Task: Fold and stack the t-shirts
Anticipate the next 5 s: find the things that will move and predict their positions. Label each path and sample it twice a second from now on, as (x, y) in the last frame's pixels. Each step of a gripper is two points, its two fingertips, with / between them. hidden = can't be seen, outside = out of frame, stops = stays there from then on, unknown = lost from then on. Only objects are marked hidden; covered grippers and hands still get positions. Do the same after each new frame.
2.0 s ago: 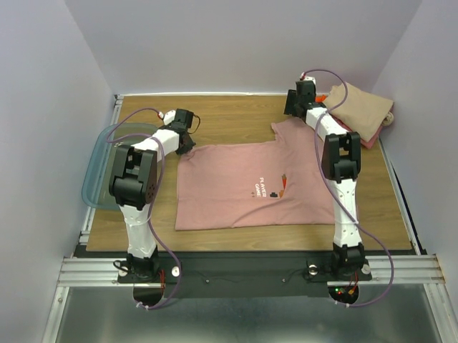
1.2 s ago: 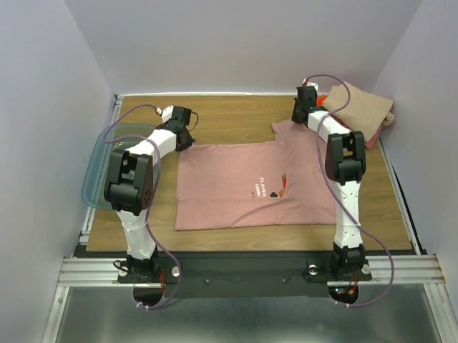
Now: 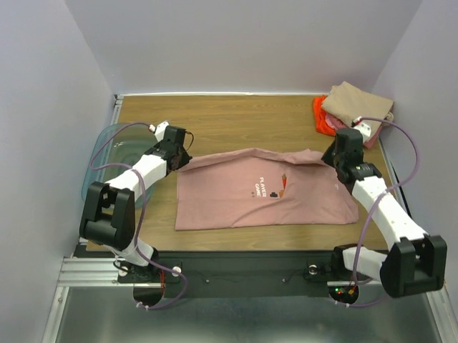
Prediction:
pink printed t-shirt: (266, 189) (266, 196) (266, 197) (266, 198) (266, 198) (264, 197) (263, 197) (263, 197) (263, 197) (248, 169) (255, 164)
robot's left gripper: (185, 160)/(185, 160) (181, 171)/(181, 171) (179, 178)/(179, 178) (173, 182)/(191, 167) (192, 187)/(212, 176) (193, 185)/(212, 174) (191, 185)/(211, 174) (188, 185)/(208, 174) (192, 189)/(213, 180) (208, 202)/(228, 192) (250, 222)/(270, 214)
robot's right gripper: (329, 152)/(329, 152) (340, 173)/(340, 173) (343, 186)/(343, 186) (326, 179)/(345, 197) (299, 179)/(319, 190) (287, 186)/(305, 196) (272, 209)/(288, 216) (283, 186)/(304, 194) (296, 189)/(319, 196) (258, 134)/(278, 133) (238, 114)/(255, 110)

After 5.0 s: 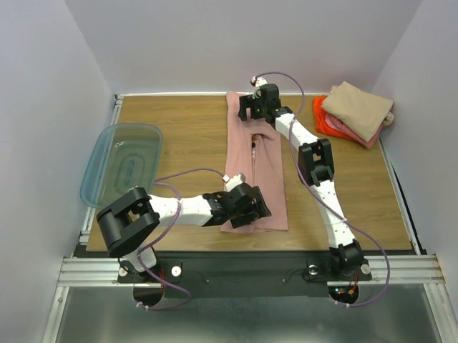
pink printed t-shirt: (255, 164) (255, 163) (255, 163) (255, 163) (255, 163) (255, 163) (256, 168) (255, 163) (254, 151) (254, 144) (254, 143)
robot's left gripper: (250, 222)/(270, 214) (247, 210)/(270, 203) (203, 228)/(226, 220) (219, 228)/(230, 224) (228, 226)/(229, 226) (228, 226)/(230, 225) (230, 237)/(232, 236) (235, 211)/(236, 210) (228, 176)/(229, 176) (228, 154)/(229, 154) (224, 152)/(231, 149)
robot's right gripper: (238, 114)/(255, 110) (244, 106)/(262, 102) (278, 185)/(298, 191) (275, 215)/(292, 222) (278, 219)/(291, 226) (287, 225)/(287, 225) (293, 232)/(293, 232) (291, 208)/(291, 208) (287, 171)/(287, 171) (285, 147)/(285, 147) (282, 147)/(286, 148)

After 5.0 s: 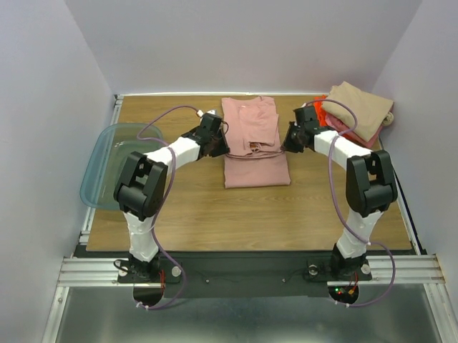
pink printed t-shirt: (254, 143) (254, 143) (253, 142) (252, 140) (252, 140) (252, 140) (252, 140) (249, 146) (248, 169) (245, 173) (242, 165)
robot's left gripper: (225, 152)/(230, 150) (207, 167)/(227, 159) (198, 204)/(217, 195) (199, 202)/(217, 192) (202, 197)/(221, 187) (220, 186)/(228, 182) (228, 181)/(228, 181) (228, 193)/(228, 193) (244, 228)/(244, 228) (232, 192)/(232, 192) (210, 164)/(210, 164)
robot's right gripper: (283, 147)/(285, 148) (268, 148)/(288, 155) (239, 164)/(258, 167) (233, 139)/(253, 140) (252, 126)/(274, 127) (284, 171)/(303, 180) (280, 177)/(289, 181) (282, 186)/(282, 186) (298, 200)/(298, 200) (295, 163)/(295, 163) (272, 131)/(272, 131)

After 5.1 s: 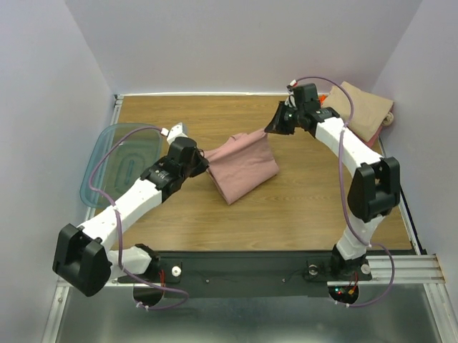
pink printed t-shirt: (241, 164) (239, 162) (237, 161) (237, 161) (237, 159) (237, 156) (253, 137) (298, 104) (312, 84) (340, 88) (355, 98)
robot's left gripper: (206, 161)/(206, 161) (197, 154)/(198, 153) (189, 166)/(208, 155) (184, 191)/(202, 180) (173, 197)/(191, 184) (168, 199)/(185, 183) (163, 199)/(180, 183) stops
robot's right gripper: (268, 129)/(268, 129) (255, 128)/(255, 128) (253, 131)/(271, 133) (254, 152)/(271, 149) (249, 158)/(264, 153) (251, 154)/(253, 153) (273, 125)/(275, 124) (304, 90)/(306, 89) (322, 68)/(324, 68) (365, 70)/(367, 70) (380, 99)/(382, 100)

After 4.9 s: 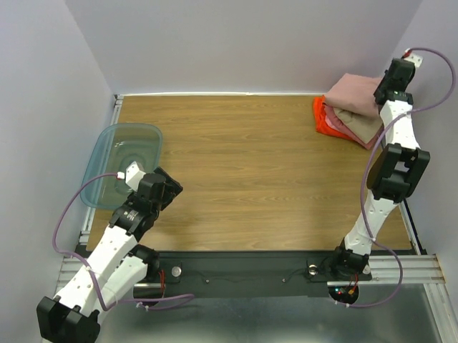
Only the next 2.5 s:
pink printed t-shirt: (356, 96) (351, 105) (352, 105) (352, 110) (352, 111) (354, 108)
robot's right gripper: (385, 92)/(387, 93) (366, 105)/(383, 114) (365, 77)/(387, 87) (348, 110)/(369, 117) (351, 98)/(375, 104) (348, 139)/(367, 154)

